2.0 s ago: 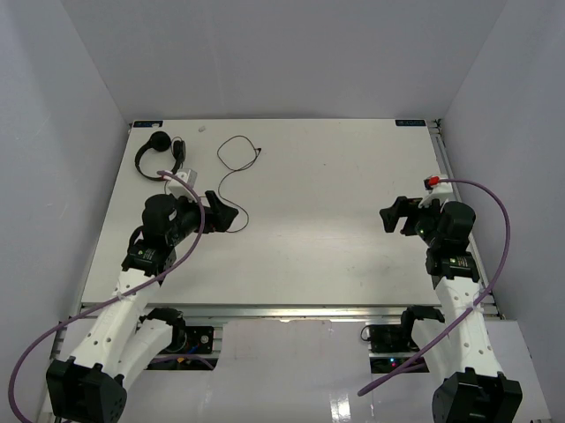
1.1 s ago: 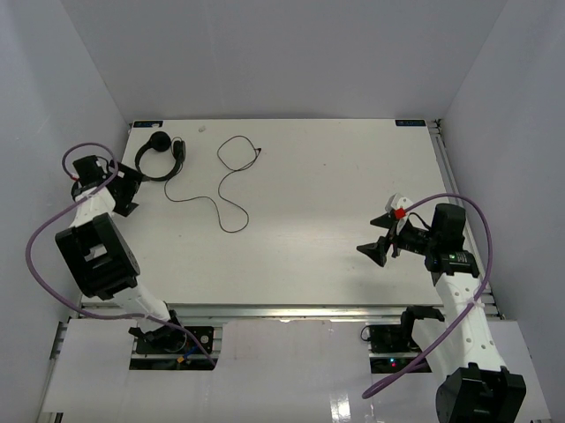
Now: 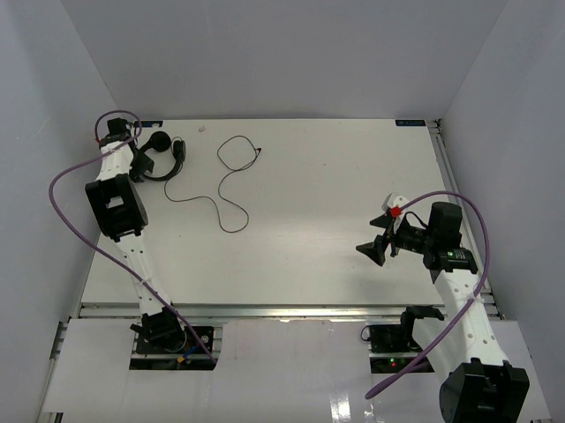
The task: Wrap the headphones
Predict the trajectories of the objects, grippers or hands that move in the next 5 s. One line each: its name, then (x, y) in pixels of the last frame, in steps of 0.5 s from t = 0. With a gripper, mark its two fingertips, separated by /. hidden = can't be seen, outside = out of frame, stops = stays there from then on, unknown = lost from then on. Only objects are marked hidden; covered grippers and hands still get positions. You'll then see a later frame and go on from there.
black headphones: (161, 156) (164, 158) (180, 148) (267, 153) (303, 157) (314, 137) (317, 128) (316, 127) (312, 122) (304, 117) (292, 112)
thin black headphone cable: (221, 183) (221, 183) (222, 183) (260, 186) (257, 184) (264, 180) (267, 178) (268, 179) (277, 177) (278, 176) (279, 172)
robot's left gripper: (142, 181)/(150, 172) (145, 178)/(145, 178) (156, 164)/(156, 164) (242, 145)/(242, 145) (271, 157)/(271, 157) (287, 133)/(287, 133) (284, 125)/(284, 125) (284, 126)/(284, 126) (280, 121)/(280, 121) (268, 113)/(268, 113) (254, 113)/(254, 113)
robot's right gripper: (356, 246)/(369, 223) (356, 246)/(369, 222) (355, 250)/(367, 224) (352, 231)/(362, 201) (346, 223)/(350, 192) (327, 208)/(332, 179) (321, 219)/(320, 190) (300, 206)/(302, 175) (294, 226)/(294, 206) (295, 226)/(294, 221) (310, 208)/(310, 208)

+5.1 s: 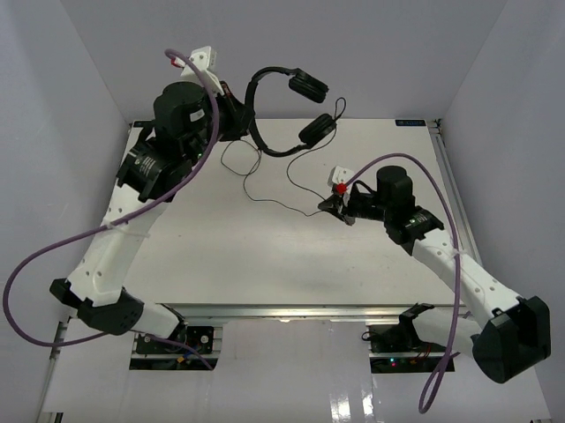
black headphones: (290, 112) (300, 147) (303, 183) (309, 204) (320, 207) (327, 204) (334, 211) (334, 210) (332, 202) (331, 193) (331, 178)
thin black headphone cable: (279, 171) (296, 176) (308, 189) (322, 198) (330, 200) (331, 204) (336, 207) (340, 203) (338, 198) (335, 195) (325, 190)
robot's left gripper: (253, 111)/(253, 111) (265, 142)/(265, 142) (274, 175)/(274, 175) (283, 190)/(283, 190) (296, 198)/(296, 198) (306, 190)/(306, 190) (315, 198)/(315, 198) (313, 197)/(313, 197) (309, 187)/(309, 187) (304, 185)/(304, 185) (303, 166)/(303, 166)
robot's right gripper: (318, 206)/(318, 206) (374, 181)/(374, 181) (361, 157)/(362, 156) (351, 162)/(351, 162) (349, 163)/(349, 162) (337, 184)/(337, 184) (340, 177)/(341, 177) (353, 177)/(353, 177) (355, 183)/(356, 183) (363, 178)/(364, 178) (361, 183)/(361, 183)

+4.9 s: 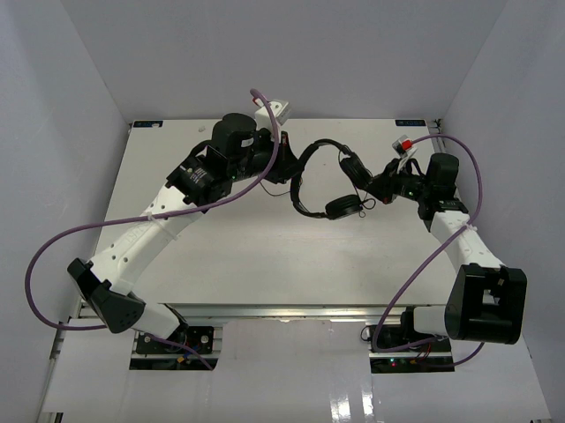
black headphones: (331, 179) (334, 171) (345, 138) (337, 113) (309, 86) (285, 95) (288, 167) (302, 206) (313, 212) (339, 168) (345, 121)
thin black headphone cable: (326, 190) (320, 189) (314, 179) (311, 170) (308, 161) (300, 169) (301, 187) (315, 201) (328, 209) (330, 189) (334, 171)
robot's left gripper: (303, 167)/(303, 167) (303, 164)/(303, 164) (312, 139)/(312, 139) (301, 115)/(301, 115) (268, 89)/(268, 89) (245, 96)/(245, 96) (258, 170)/(258, 170) (273, 197)/(273, 197) (284, 203)/(284, 203) (308, 156)/(308, 156) (309, 95)/(309, 95)
robot's right gripper: (360, 184)/(360, 184) (358, 183)/(358, 183) (325, 189)/(326, 189) (308, 201)/(309, 198) (309, 219)/(309, 216) (306, 207)/(306, 207) (326, 173)/(327, 173) (336, 161)/(336, 161) (341, 169)/(341, 168) (320, 200)/(320, 197) (315, 210)/(315, 207)

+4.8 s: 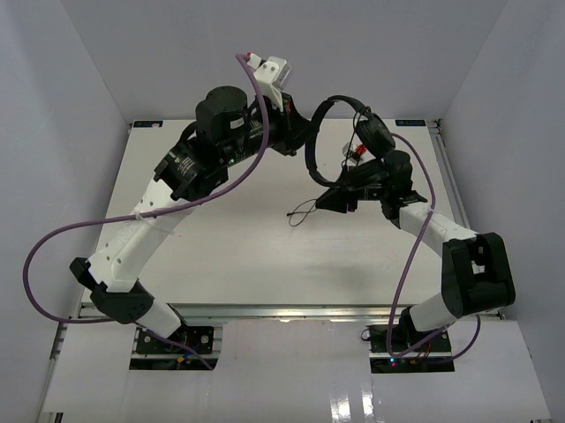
black headphones: (351, 143) (336, 88) (295, 81) (281, 100) (292, 130) (303, 160) (298, 192) (294, 215) (303, 210) (337, 173) (357, 139)
thin black headphone cable: (332, 174) (337, 165) (319, 170) (308, 180) (308, 191) (308, 201) (313, 212) (320, 213) (328, 207) (335, 197) (349, 189)
robot's left gripper: (317, 125)/(317, 125) (293, 70)/(293, 70) (242, 71)/(242, 71) (256, 131)/(256, 131) (269, 148)/(269, 148) (276, 161)/(276, 161) (263, 206)/(263, 206) (264, 208)/(264, 208) (277, 200)/(277, 200) (306, 167)/(306, 167) (327, 120)/(327, 120)
robot's right gripper: (315, 204)/(315, 201) (316, 220)/(315, 217) (320, 229)/(320, 228) (319, 221)/(319, 221) (320, 254)/(319, 254) (317, 258)/(317, 257) (327, 203)/(327, 202) (354, 165)/(354, 165) (353, 175)/(353, 175) (330, 192)/(330, 192) (317, 188)/(318, 185)

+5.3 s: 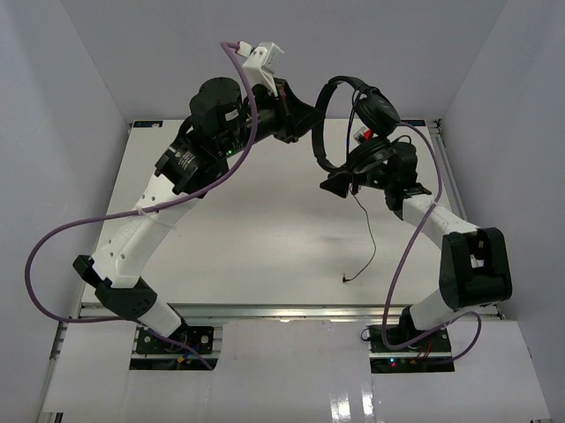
black headphones: (358, 125) (356, 128) (354, 129) (351, 130) (351, 130) (350, 127) (342, 111) (331, 99) (323, 89) (308, 98) (293, 140)
thin black headphone cable: (361, 186) (365, 186) (358, 185) (355, 185) (356, 185) (354, 183) (351, 168) (341, 155) (335, 145) (321, 146) (315, 166)
robot's left gripper: (324, 113)/(324, 113) (321, 118)/(321, 118) (320, 119)/(320, 119) (317, 120)/(317, 120) (317, 120)/(317, 120) (315, 118)/(315, 118) (302, 104)/(302, 104) (290, 96)/(290, 96) (278, 87)/(278, 87) (273, 100)/(273, 100) (263, 149)/(263, 149)
robot's right gripper: (320, 184)/(327, 175) (363, 169)/(386, 162) (368, 172)/(386, 160) (364, 194)/(372, 170) (358, 194)/(365, 168) (333, 203)/(344, 184) (325, 233)/(330, 214) (323, 228)/(326, 218) (324, 220)/(324, 220) (312, 219)/(312, 219) (334, 179)/(335, 178)

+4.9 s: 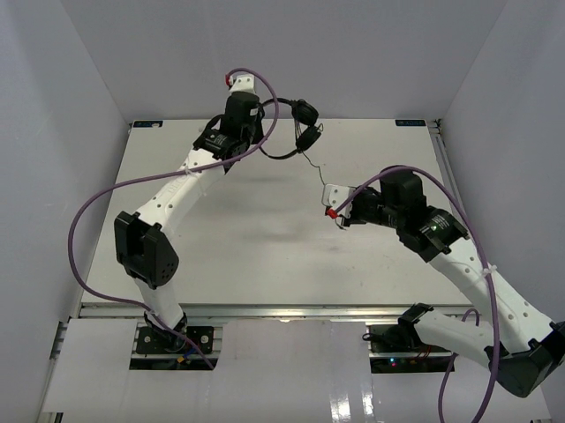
black headphones: (291, 128) (298, 172) (317, 208) (326, 211) (334, 218) (337, 226) (331, 224) (332, 207) (335, 181) (335, 169) (333, 167)
thin black headphone cable: (313, 160) (318, 183) (333, 202) (344, 203) (348, 208) (347, 213) (348, 208) (347, 199) (347, 172) (346, 160) (345, 159)
robot's left gripper: (257, 129)/(257, 129) (267, 171)/(267, 171) (292, 197)/(292, 197) (298, 202)/(298, 202) (310, 207)/(310, 207) (317, 216)/(317, 216) (309, 212)/(309, 212) (307, 203)/(307, 203) (310, 165)/(310, 165) (303, 155)/(303, 155) (300, 156)/(300, 156)
robot's right gripper: (330, 200)/(331, 199) (333, 175)/(333, 174) (336, 164)/(336, 164) (357, 161)/(357, 160) (355, 170)/(356, 170) (344, 180)/(345, 180) (359, 176)/(360, 175) (349, 188)/(349, 187) (334, 191)/(334, 190) (332, 191)/(338, 179) (338, 221)/(343, 196)

